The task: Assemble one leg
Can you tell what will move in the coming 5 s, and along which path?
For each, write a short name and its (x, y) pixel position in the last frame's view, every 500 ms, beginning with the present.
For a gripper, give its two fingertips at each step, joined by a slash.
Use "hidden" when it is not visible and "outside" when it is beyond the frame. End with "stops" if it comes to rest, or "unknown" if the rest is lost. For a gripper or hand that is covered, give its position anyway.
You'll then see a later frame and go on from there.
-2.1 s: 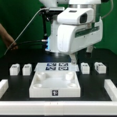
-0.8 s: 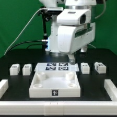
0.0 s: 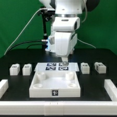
white square tabletop: (55, 85) (55, 85) (55, 85) (55, 85) (55, 86) (61, 87) (77, 90) (85, 92) (86, 93) stops
gripper: (66, 65)/(69, 59) (61, 69)/(60, 64) (59, 78)/(59, 72) (59, 77)/(59, 74) (59, 76)/(59, 75) (65, 76)/(65, 75) (78, 79)/(77, 79) (86, 82)/(86, 81) (86, 83)/(85, 80) (86, 85)/(84, 78) (88, 82)/(86, 75)

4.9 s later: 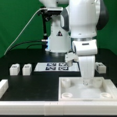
white table leg with tags: (100, 68) (100, 68) (100, 68) (100, 68) (100, 68) (100, 68) (100, 68) (100, 68) (100, 68) (99, 64) (98, 55)
gripper: (86, 85)/(84, 78) (92, 70)/(93, 65) (89, 71)/(95, 66) (90, 69)/(105, 65) (96, 68)/(112, 65) (96, 70)/(111, 68) (96, 67)/(110, 65) (94, 70)/(108, 68) (93, 70)/(107, 68) (97, 70)/(103, 69) (95, 57)/(101, 56)

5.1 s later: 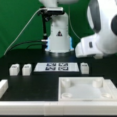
white table leg with tags: (98, 54) (98, 54) (96, 55) (96, 56) (98, 58) (100, 64) (103, 72) (104, 73) (105, 78) (106, 80) (108, 83)
gripper: (95, 53)/(101, 52) (96, 55)/(103, 54) (92, 55)/(100, 54) (96, 53)/(104, 52) (95, 54)/(103, 53) (98, 60)/(107, 59) (99, 67)/(108, 66) (99, 70)/(108, 69) (101, 74)/(110, 72) (100, 77)/(110, 75) (103, 79)/(113, 77)

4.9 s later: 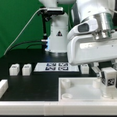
white square tabletop: (86, 93) (84, 92) (83, 93) (83, 93) (83, 93) (83, 93) (83, 93) (83, 93) (84, 93) (85, 93) (86, 93)
white table leg with tags: (108, 82) (105, 85) (104, 86) (104, 86) (104, 86) (104, 86) (104, 86) (104, 86) (105, 85) (106, 85) (107, 86)
gripper: (103, 78)/(113, 77) (99, 82)/(109, 81) (98, 83)/(110, 81) (94, 84)/(114, 80) (93, 78)/(114, 75) (97, 77)/outside (93, 76)/(115, 70) (92, 85)/(114, 79) (100, 83)/(110, 80) (100, 83)/(110, 81) (102, 82)/(112, 83)

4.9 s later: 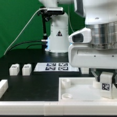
gripper: (102, 82)/(113, 83) (104, 81)/(112, 84) (98, 80)/outside (98, 79)/outside (98, 82)/outside (103, 81)/(112, 79) (102, 80)/(113, 79) (103, 79)/(113, 81) (104, 79)/(113, 82) (96, 79)/outside (97, 82)/outside

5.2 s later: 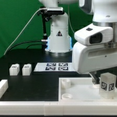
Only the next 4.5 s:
gripper: (98, 83)/outside (103, 83)/(114, 79) (102, 82)/(112, 80) (102, 81)/(112, 82) (103, 80)/(111, 84) (103, 79)/(113, 84) (100, 81)/outside (98, 84)/outside (99, 86)/(113, 79) (103, 84)/(109, 81)

